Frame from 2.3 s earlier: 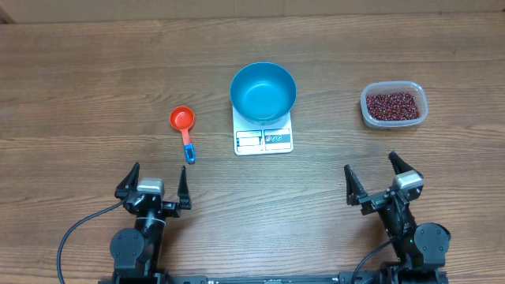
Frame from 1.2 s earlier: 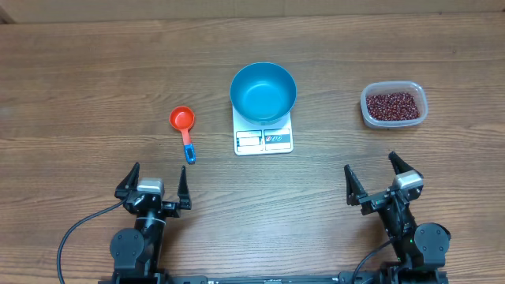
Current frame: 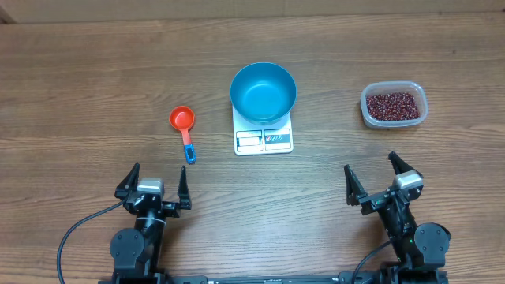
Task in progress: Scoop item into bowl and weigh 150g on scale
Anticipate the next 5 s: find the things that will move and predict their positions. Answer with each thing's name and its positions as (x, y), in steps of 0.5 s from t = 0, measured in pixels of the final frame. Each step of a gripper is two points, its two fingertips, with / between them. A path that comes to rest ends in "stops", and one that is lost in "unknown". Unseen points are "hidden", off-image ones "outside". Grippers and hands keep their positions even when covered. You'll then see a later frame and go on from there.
robot's left gripper: (140, 164)/(183, 168) (140, 164)/(183, 168) (140, 164)/(183, 168) (140, 164)/(183, 168) (140, 166)/(183, 169) (124, 168)/(171, 168) (113, 147)/(163, 148) (113, 107)/(162, 107) (136, 104)/(177, 104) (149, 118)/(186, 118) (148, 112)/(184, 113)

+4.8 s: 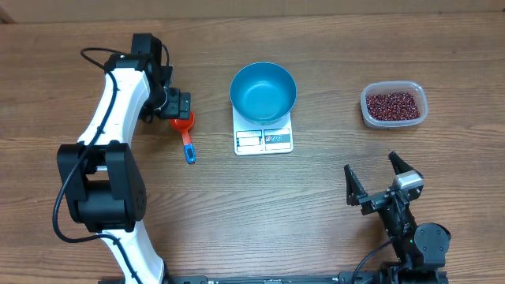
red measuring scoop with blue handle tip: (184, 130) (184, 130) (184, 130) (184, 130) (185, 131) (186, 133) (184, 133) (184, 134) (181, 124) (177, 99) (190, 112)
robot's left gripper: (148, 115)/(185, 115) (148, 112)/(184, 112) (150, 118)/(185, 118) (152, 121)/(187, 120) (153, 120)/(187, 120) (154, 126)/(188, 125) (170, 124)/(172, 124) (172, 124)/(172, 124) (172, 125)/(172, 125) (159, 92)/(159, 92) (171, 115)/(171, 115)

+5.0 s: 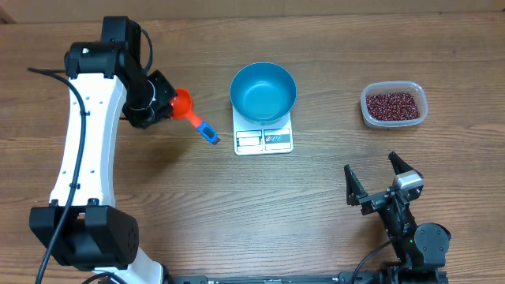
red measuring scoop with blue handle tip: (190, 112) (193, 115) (193, 114) (198, 109) (219, 104) (226, 104) (239, 105) (262, 109) (275, 111) (282, 114) (288, 116)
robot's left gripper: (171, 115)/(171, 115) (173, 118)/(173, 118) (174, 118)/(174, 118) (176, 115)/(177, 115) (200, 108)/(200, 108) (203, 109)/(203, 109) (220, 113)/(220, 113) (241, 115)/(241, 114) (254, 116)/(254, 116) (264, 119)/(264, 119) (265, 119)/(266, 119)
robot's right gripper: (347, 167)/(388, 154) (350, 166)/(385, 155) (345, 144)/(374, 139) (322, 126)/(330, 131) (309, 131)/(313, 135) (307, 130)/(312, 135) (307, 129)/(313, 134) (306, 128)/(314, 134) (300, 130)/(308, 137) stops

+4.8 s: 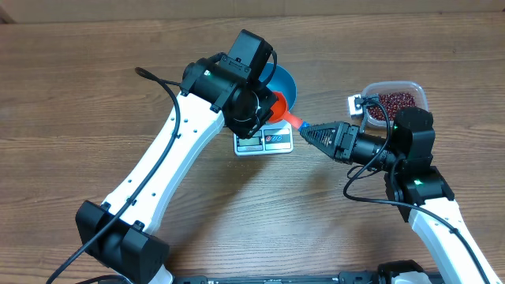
red measuring scoop with blue handle tip: (286, 115) (290, 117) (294, 118) (295, 116) (295, 116) (295, 116) (296, 118) (329, 121) (385, 130) (391, 133) (391, 134)
robot's left gripper: (265, 119)/(265, 118) (269, 121)/(269, 121) (272, 123)/(272, 122) (273, 124)/(273, 124) (273, 124)/(273, 123) (266, 133)/(277, 114) (238, 125)/(265, 91) (213, 112)/(248, 88) (218, 102)/(233, 98) (243, 111)/(243, 111) (249, 106)/(250, 106)
robot's right gripper: (303, 132)/(306, 135) (303, 133)/(306, 134) (303, 133)/(306, 134) (307, 119)/(309, 122) (309, 120)/(309, 120) (309, 119)/(309, 119) (311, 122)/(311, 122) (339, 123)/(339, 123) (388, 131)/(388, 131) (391, 134)/(391, 134) (391, 136)/(391, 136)

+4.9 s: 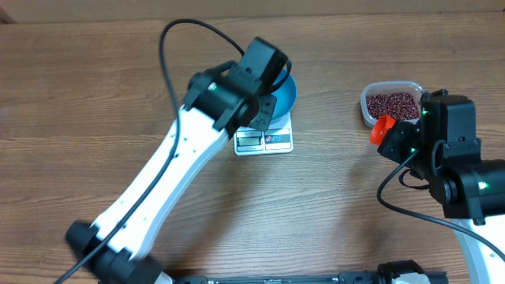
robot's left gripper: (249, 107)/(249, 107) (260, 124)/(260, 125) (267, 138)/(267, 138) (269, 140)/(269, 140) (270, 140)/(270, 140) (270, 140)/(270, 140) (269, 137)/(270, 137) stops

